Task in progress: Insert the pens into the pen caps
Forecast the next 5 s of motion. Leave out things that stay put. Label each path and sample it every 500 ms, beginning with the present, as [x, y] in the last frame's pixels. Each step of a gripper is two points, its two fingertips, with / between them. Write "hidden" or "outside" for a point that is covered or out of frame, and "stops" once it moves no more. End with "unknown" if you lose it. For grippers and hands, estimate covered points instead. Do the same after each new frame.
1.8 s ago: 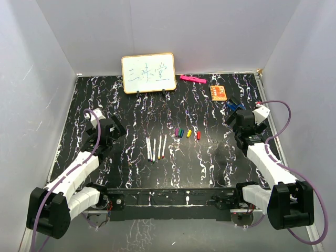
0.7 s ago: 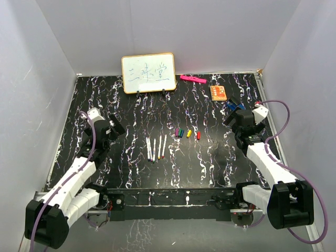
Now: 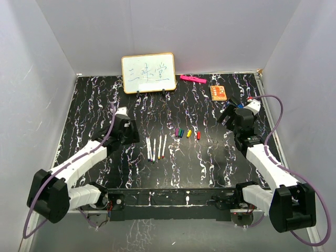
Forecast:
white pen with blue end: [148, 149] [148, 149] [148, 149] [148, 149] [147, 149] [146, 149] [144, 149] [143, 149] stops
robot's left gripper: [129, 139]/[139, 137] [136, 144]/[141, 144] [140, 150]/[148, 150] [142, 149]/[149, 149] [141, 149]/[148, 149] [142, 149]/[148, 149] [142, 148]/[146, 149] [142, 149]/[145, 150] [142, 151]/[144, 151] [143, 152]/[143, 152] [140, 154]/[141, 154]
robot's right gripper: [222, 114]/[236, 121] [223, 114]/[224, 114] [217, 114]/[227, 118] [218, 115]/[228, 119] [218, 115]/[228, 119] [218, 116]/[227, 120] [218, 116]/[228, 120] [218, 116]/[228, 121] [219, 117]/[229, 121] [219, 117]/[229, 121] [215, 118]/[225, 122]

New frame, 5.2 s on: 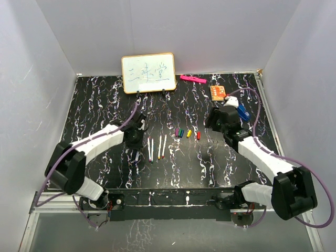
white pen with blue end: [139, 151] [143, 139] [144, 138] [144, 138] [144, 139] [144, 139] [144, 140] [146, 140] [146, 140] [146, 140] [152, 137]
robot's left gripper: [139, 150]/[140, 150] [144, 140]/[144, 140] [145, 137]/[145, 138] [144, 138]/[145, 138] [144, 139]/[145, 139] [144, 139]/[145, 139] [145, 140]/[145, 140] [147, 140]/[148, 140] stops
robot's right gripper: [207, 120]/[214, 121] [188, 127]/[192, 127] [182, 128]/[186, 128] [183, 129]/[186, 129] [182, 131]/[185, 131] [181, 132]/[184, 132] [182, 132]/[183, 131] [182, 131]/[183, 131] [182, 131]/[184, 131] [181, 130]/[183, 130] [184, 124]/[185, 124]

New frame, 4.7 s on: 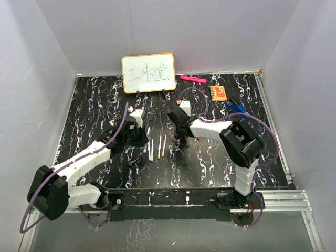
white pen with blue end: [146, 140] [156, 136] [165, 133] [168, 133] [169, 133] [170, 133] [170, 133] [170, 133] [169, 132] [167, 130] [164, 130]
blue pen cap: hidden hidden [175, 109] [170, 108] [170, 109] [170, 109] [170, 110] [170, 113] [168, 115] [166, 116] [163, 116]
robot's left gripper: [148, 140]/[148, 140] [155, 137]/[156, 137] [167, 134]/[167, 134] [169, 133]/[169, 133] [169, 133]/[170, 133] [170, 133]/[170, 133] [170, 132]/[170, 132] [170, 132]/[170, 132] [169, 130]/[169, 130] [166, 128]/[166, 128] [163, 129]/[164, 129]
robot's right gripper: [182, 129]/[183, 129] [182, 108]/[183, 108] [173, 108]/[173, 108] [170, 107]/[170, 107] [170, 108]/[170, 108] [170, 108]/[170, 107] [170, 109]/[170, 109] [170, 112]/[170, 112] [168, 116]/[169, 116] [166, 115]/[166, 115] [163, 117]/[163, 117]

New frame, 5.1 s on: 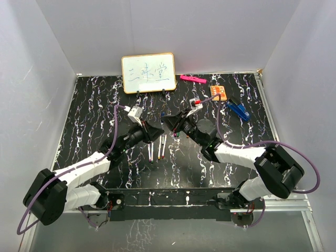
white pen with blue end: [163, 131] [160, 128] [152, 131] [142, 122] [136, 122] [136, 126] [136, 125] hidden [136, 125] hidden hidden
blue pen cap: [162, 117] [159, 114] [151, 118] [140, 111] [135, 113] hidden hidden hidden [136, 117] stops
robot's left gripper: [162, 129]/[163, 129] [160, 126]/[160, 126] [153, 131]/[153, 131] [137, 116]/[137, 116] [137, 122]/[137, 122] [136, 126]/[137, 126] [133, 125]/[139, 124] [135, 128]/[141, 127] [143, 147]/[149, 147] [145, 150]/[151, 150] [145, 151]/[150, 151]
robot's right gripper: [162, 118]/[162, 118] [158, 115]/[159, 114] [167, 99]/[179, 97] [177, 98]/[196, 99] [179, 108]/[197, 109] [179, 109]/[197, 110] [179, 111]/[197, 111] [187, 110]/[204, 113] [188, 112]/[203, 115] stops

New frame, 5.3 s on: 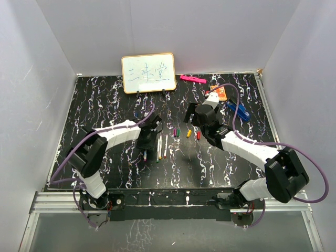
white pen with purple end: [146, 149] [146, 149] [146, 149] [146, 149] [143, 141] [141, 137] [140, 135] [140, 135] [141, 135] [144, 134] [152, 132]
purple pen cap: [175, 132] [175, 132] [175, 132] [175, 132] [175, 132] hidden hidden hidden hidden hidden [180, 101]
robot's left gripper: [145, 150]/[150, 151] [146, 150]/[149, 151] [146, 150]/[146, 151] [146, 150]/[146, 150] [142, 143]/[143, 144] [138, 137]/[139, 137] [139, 136]/[140, 136] [139, 137]/[140, 137] [140, 137]/[141, 137] [143, 135]/[144, 136] [152, 134]/[153, 134]
robot's right gripper: [187, 113]/[201, 115] [187, 114]/[201, 116] [187, 114]/[201, 116] [187, 119]/[194, 120] [175, 127]/[181, 126] [172, 130]/[176, 130] [172, 132]/[176, 131] [174, 132]/[176, 131] [174, 131]/[175, 131] [175, 130]/[175, 130] [179, 100]/[179, 100]

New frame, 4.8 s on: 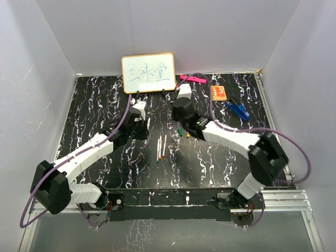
white pen with purple end: [148, 131] [161, 130] [170, 128] [172, 128] [172, 128] [173, 127] [172, 127] [170, 128] [167, 128] stops
purple pen cap: hidden [180, 101] [178, 102] [175, 103] [174, 104] [173, 107] [171, 111] [167, 113] [165, 112] [166, 113] [163, 115]
robot's left gripper: [147, 133]/[148, 133] [163, 132]/[164, 132] [171, 130]/[172, 131] [172, 131]/[173, 131] [173, 129]/[173, 130] [173, 129]/[174, 129] [172, 129]/[173, 129] [171, 129]/[172, 129] [167, 127]/[167, 127] stops
robot's right gripper: [175, 109]/[175, 109] [183, 105]/[183, 105] [180, 100]/[180, 100] [176, 102]/[176, 102] [175, 103]/[175, 103] [174, 105]/[174, 105] [172, 109]/[172, 109] [166, 113]/[166, 113] [166, 110]/[166, 110] [166, 112]/[167, 112] [164, 115]/[164, 115]

